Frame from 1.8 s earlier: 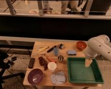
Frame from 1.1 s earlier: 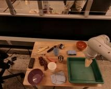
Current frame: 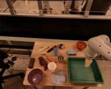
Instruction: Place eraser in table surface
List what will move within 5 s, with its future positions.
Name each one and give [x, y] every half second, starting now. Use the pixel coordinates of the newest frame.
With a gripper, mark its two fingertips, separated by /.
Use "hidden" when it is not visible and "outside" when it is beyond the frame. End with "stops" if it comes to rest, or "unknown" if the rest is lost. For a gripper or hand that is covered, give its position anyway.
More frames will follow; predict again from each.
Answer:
robot's right gripper: [86, 65]/[83, 53] [87, 65]/[82, 53] [87, 64]/[79, 52] [86, 64]/[77, 52] [83, 65]/[72, 57] [78, 65]/[65, 58] [78, 65]/[65, 58] [75, 63]/[62, 57] [62, 58]/[51, 53] [60, 57]/[48, 53] [60, 57]/[48, 53]

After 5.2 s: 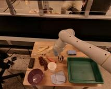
robot's right gripper: [59, 57]/[47, 53] [49, 58]/[36, 56] [41, 59]/[27, 59] [41, 59]/[27, 59] [36, 59]/[21, 61] [28, 60]/[14, 64] [33, 61]/[20, 64] [31, 63]/[17, 65] [32, 63]/[19, 65] [33, 63]/[21, 64] [34, 63]/[22, 64]

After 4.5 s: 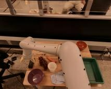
robot's right gripper: [33, 63]/[21, 64] [34, 63]/[22, 64] [35, 63]/[23, 65] [35, 63]/[23, 65] [36, 63]/[24, 65] [36, 64]/[24, 64] [36, 63]/[24, 64] [36, 64]/[24, 65] [35, 64]/[26, 65] [33, 65]/[28, 65] [33, 63]/[28, 64]

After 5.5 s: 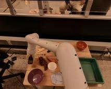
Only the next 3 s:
black eraser: [31, 59] [31, 56] [30, 58] [30, 60] [30, 61] [30, 61] [29, 62]
robot's right gripper: [33, 60]/[28, 60] [31, 57]/[29, 57] [30, 59]/[27, 58] [30, 62]/[28, 62] [30, 63]/[27, 63] [33, 63]/[25, 63] [35, 62]/[23, 62]

